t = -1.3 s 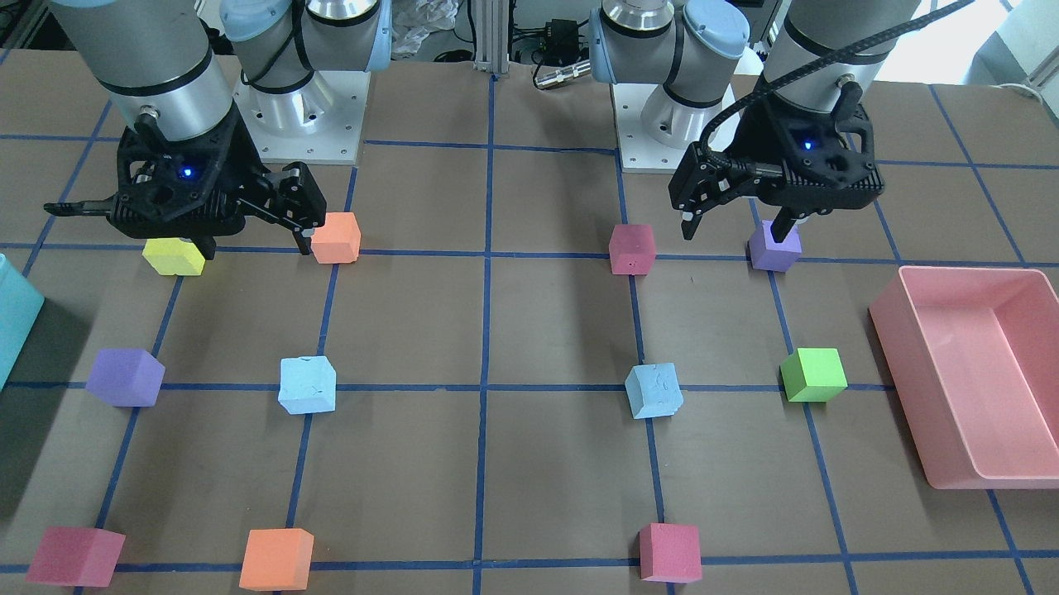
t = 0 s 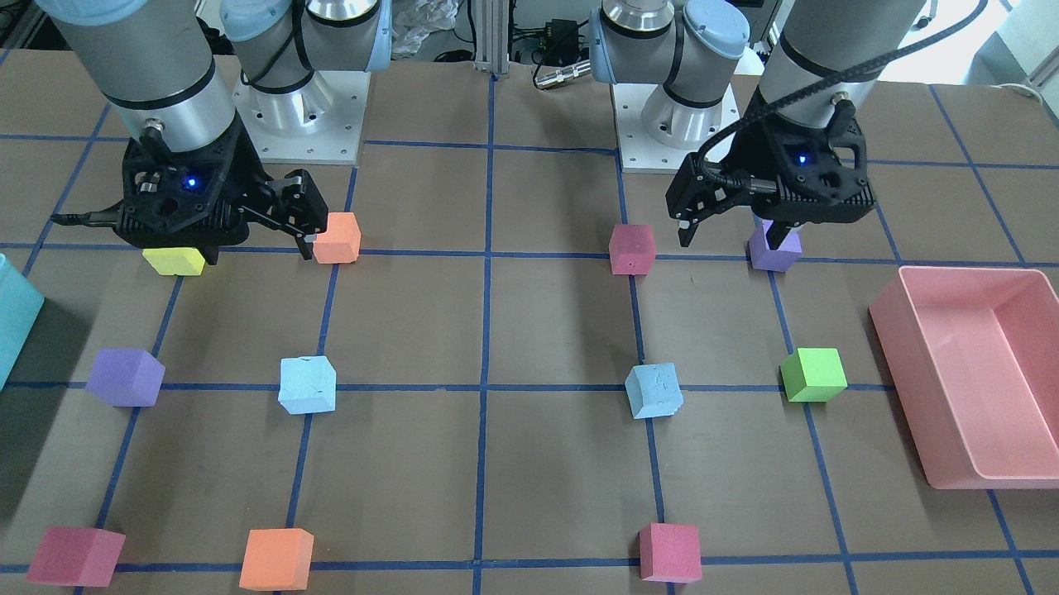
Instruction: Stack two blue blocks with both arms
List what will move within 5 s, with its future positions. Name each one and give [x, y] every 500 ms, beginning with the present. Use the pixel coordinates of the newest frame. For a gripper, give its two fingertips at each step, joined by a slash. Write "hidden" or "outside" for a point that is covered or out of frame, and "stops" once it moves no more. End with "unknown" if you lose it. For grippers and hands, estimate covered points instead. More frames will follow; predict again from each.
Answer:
light blue block: [306, 385] [306, 385] [306, 385] [306, 385] [306, 385] [385, 381] [442, 378] hidden hidden hidden hidden
light blue block: [654, 390] [654, 390] [654, 390] [654, 390] [654, 390] [654, 390] [652, 389] [648, 386] [629, 379] [574, 366] [518, 352]
robot's left gripper: [765, 245]/[685, 243] [742, 304]/[669, 303] [699, 358]/[634, 356] [687, 371]/[627, 370] [685, 395]/[626, 394] [680, 392]/[624, 391] [667, 392]/[634, 392] [672, 394]/[641, 393] [656, 375]/[622, 373] [587, 350]/[553, 349] [513, 338]/[479, 338]
robot's right gripper: [307, 255]/[220, 259] [308, 267]/[222, 273] [330, 366]/[258, 379] [338, 395]/[275, 410] [333, 395]/[289, 406] [381, 404]/[343, 408] [487, 383]/[450, 386] [509, 379]/[472, 381] [506, 379]/[441, 383] [380, 309]/[299, 314] [305, 236]/[217, 241]

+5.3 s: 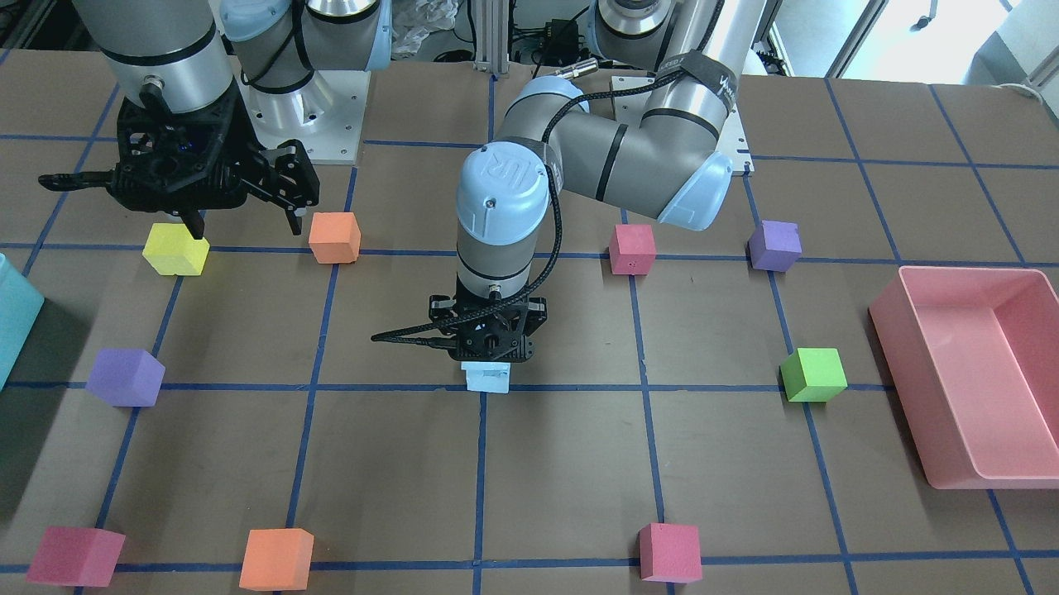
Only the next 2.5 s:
robot's left gripper: [502, 343]/[468, 343] [502, 346]/[469, 346] [513, 347]/[455, 346] [556, 340]/[484, 337] [741, 298]/[658, 293] [782, 244]/[701, 241]
robot's right gripper: [296, 232]/[206, 236] [297, 251]/[204, 251] stops

